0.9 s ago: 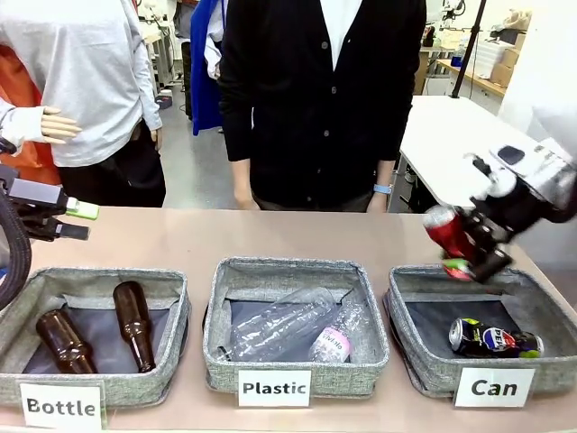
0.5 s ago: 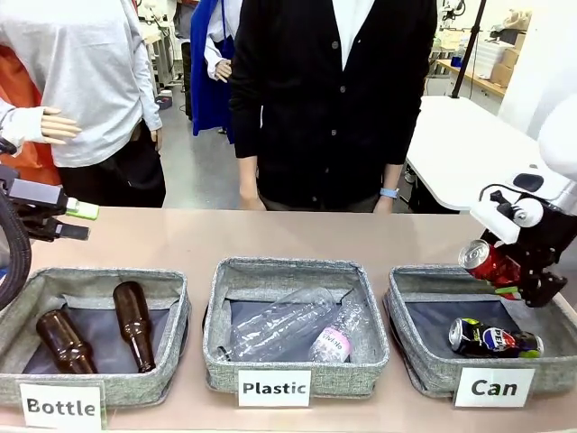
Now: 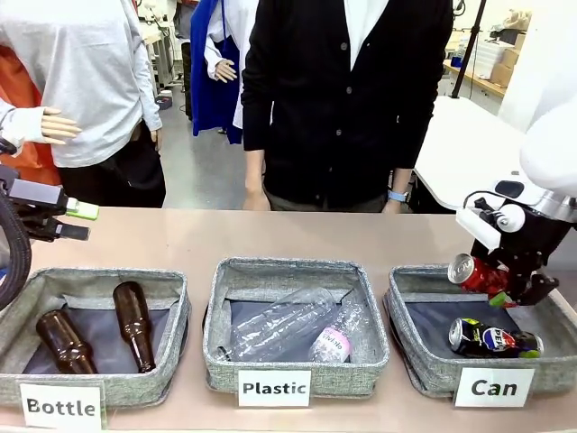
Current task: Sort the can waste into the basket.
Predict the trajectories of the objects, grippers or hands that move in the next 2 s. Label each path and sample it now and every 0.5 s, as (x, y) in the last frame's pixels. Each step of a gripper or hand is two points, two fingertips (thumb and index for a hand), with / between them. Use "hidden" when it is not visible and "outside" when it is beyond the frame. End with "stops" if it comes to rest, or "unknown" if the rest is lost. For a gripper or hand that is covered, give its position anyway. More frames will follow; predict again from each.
crushed red can: (485, 279) (461, 300) (446, 313) stops
human hand on the left: (269, 221)/(262, 235) (245, 221)/(238, 235) (225, 221)/(219, 235) (226, 221)/(220, 235) (231, 220)/(224, 235)
human hand on the right: (380, 227)/(384, 242) (360, 228)/(364, 242) (345, 227)/(350, 242) (348, 226)/(352, 241) (352, 228)/(357, 243)
robot's right gripper: (476, 282)/(503, 308) (477, 279)/(509, 312) (451, 255)/(464, 282) (426, 214)/(429, 205) (417, 212)/(420, 193)

